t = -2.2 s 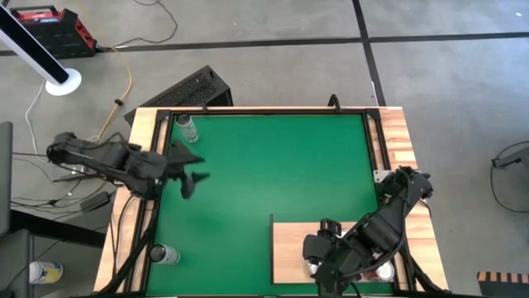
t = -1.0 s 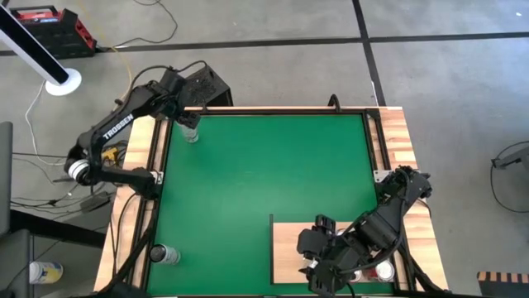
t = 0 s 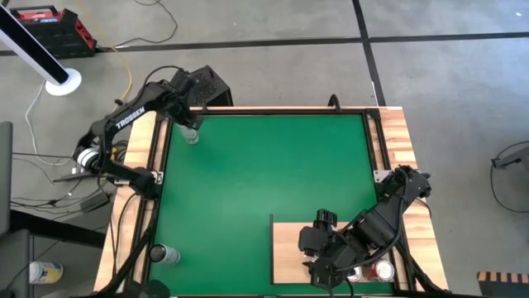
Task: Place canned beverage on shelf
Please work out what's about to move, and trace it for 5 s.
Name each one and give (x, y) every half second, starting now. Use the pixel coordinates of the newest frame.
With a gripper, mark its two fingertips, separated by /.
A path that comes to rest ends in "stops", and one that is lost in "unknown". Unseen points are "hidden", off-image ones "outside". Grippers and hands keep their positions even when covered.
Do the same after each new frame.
silver can with black top: (188, 130) (234, 154) (272, 195) (289, 245) (292, 262) (285, 246) (284, 236) (283, 226) (278, 206) (274, 200) (275, 198)
robot's left gripper: (182, 120)/(193, 124) (218, 130)/(225, 138) (268, 176)/(272, 191) (283, 234)/(284, 252) (286, 244)/(289, 260) (282, 231)/(284, 247) (285, 214)/(286, 230) (282, 212)/(282, 228) (276, 189)/(276, 206) (266, 180)/(267, 198) (268, 183)/(269, 201)
robot's right gripper: (303, 264)/(306, 240) (307, 249)/(310, 226) (313, 222)/(319, 199) (321, 208)/(326, 184) (317, 203)/(322, 179) (316, 201)/(320, 177) (312, 194)/(319, 172) (315, 209)/(322, 187) (318, 218)/(324, 198) (283, 212)/(287, 190) (267, 209)/(269, 187)

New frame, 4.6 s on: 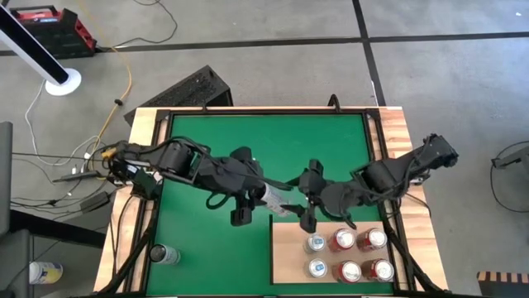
silver can with black top: (274, 199) (275, 197) (276, 197) (277, 196) (278, 196) (284, 208) (290, 219) (293, 222) (293, 211) stops
robot's left gripper: (266, 182)/(267, 200) (268, 183)/(269, 201) (268, 184)/(270, 202) (271, 186)/(272, 203) (270, 179)/(272, 205) (265, 159)/(271, 185) (236, 136)/(245, 161) (206, 130)/(219, 154) (221, 157)/(230, 181) (262, 185)/(258, 211) (277, 185)/(275, 212)
robot's right gripper: (281, 207)/(286, 186) (264, 208)/(266, 187) (260, 207)/(261, 185) (263, 208)/(264, 188) (268, 209)/(269, 190) (274, 210)/(275, 192) (274, 216)/(276, 198) (286, 230)/(287, 210) (289, 213)/(291, 197) (287, 207)/(289, 190) (288, 211)/(289, 194)

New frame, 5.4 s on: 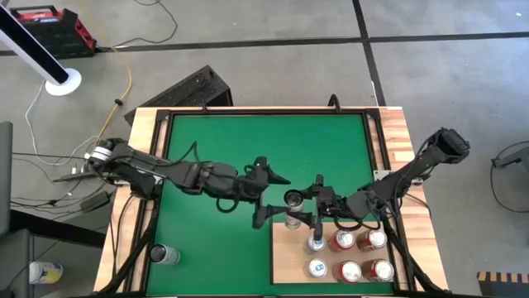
silver can with black top: (293, 209) (293, 209) (293, 209) (293, 209) (293, 209) (293, 205) (290, 194) (289, 227) (291, 250) (290, 260) (291, 258)
robot's left gripper: (291, 183)/(291, 207) (294, 187)/(295, 210) (295, 188)/(296, 211) (295, 189)/(296, 208) (295, 190)/(296, 205) (295, 187)/(296, 202) (292, 178)/(293, 194) (290, 209)/(291, 226) (291, 234)/(294, 251) (291, 247)/(295, 264) (293, 245)/(296, 262)
robot's right gripper: (288, 211)/(289, 195) (288, 211)/(289, 195) (288, 211)/(289, 195) (288, 211)/(289, 194) (288, 211)/(289, 194) (289, 212)/(291, 191) (313, 210)/(310, 189) (328, 197)/(323, 177) (328, 201)/(322, 179) stops

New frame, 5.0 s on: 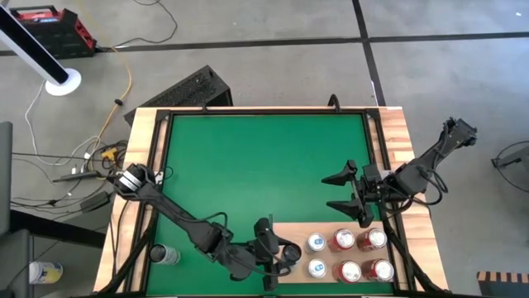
robot's left gripper: (293, 245)/(296, 262) (295, 247)/(298, 264) (296, 243)/(300, 264) (297, 235)/(298, 261) (260, 193)/(260, 219) (231, 191)/(231, 195) (219, 188)/(219, 188) stops
robot's right gripper: (327, 203)/(322, 182) (327, 206)/(322, 183) (327, 207)/(321, 185) (322, 231)/(314, 207) (306, 241)/(307, 221) (292, 234)/(292, 234) (298, 240)/(298, 240) (299, 245)/(299, 245) (302, 251)/(302, 251) (302, 258)/(302, 258) (303, 262)/(303, 262)

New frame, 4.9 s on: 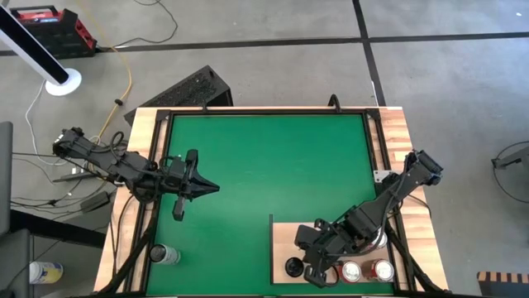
robot's left gripper: (220, 189)/(220, 189) (220, 189)/(220, 189) (220, 189)/(220, 189) (220, 189)/(220, 189) (220, 189)/(220, 189) (214, 196)/(214, 196) (174, 251)/(174, 251) (165, 246)/(165, 251) (160, 238)/(168, 256) (154, 243)/(166, 262) (154, 247)/(167, 263)
robot's right gripper: (304, 262)/(304, 262) (301, 264)/(301, 264) (304, 260)/(304, 260) (303, 262)/(303, 261) (298, 262)/(298, 262) (299, 258)/(299, 258) (299, 248)/(299, 247) (296, 244)/(296, 243) stops

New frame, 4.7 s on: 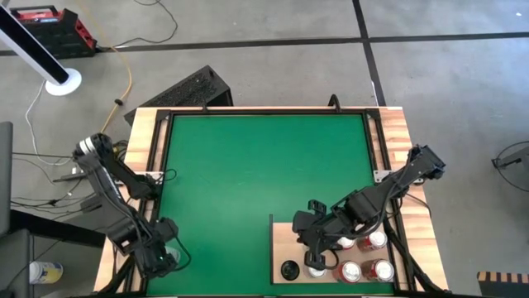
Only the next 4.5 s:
silver can with black top: (164, 254) (164, 254) (186, 245) (196, 235) (207, 225) (210, 221) stops
robot's left gripper: (153, 247)/(166, 264) (155, 250)/(165, 261) (176, 237)/(181, 250) (200, 209)/(199, 223) (207, 208)/(203, 223) (210, 207)/(206, 228) (207, 196)/(208, 218) (204, 199)/(207, 220) (208, 204)/(212, 225) (209, 206)/(214, 226)
robot's right gripper: (298, 241)/(298, 241) (298, 242)/(298, 241) (302, 234)/(302, 233) (301, 224)/(301, 224) (300, 222)/(300, 222) stops

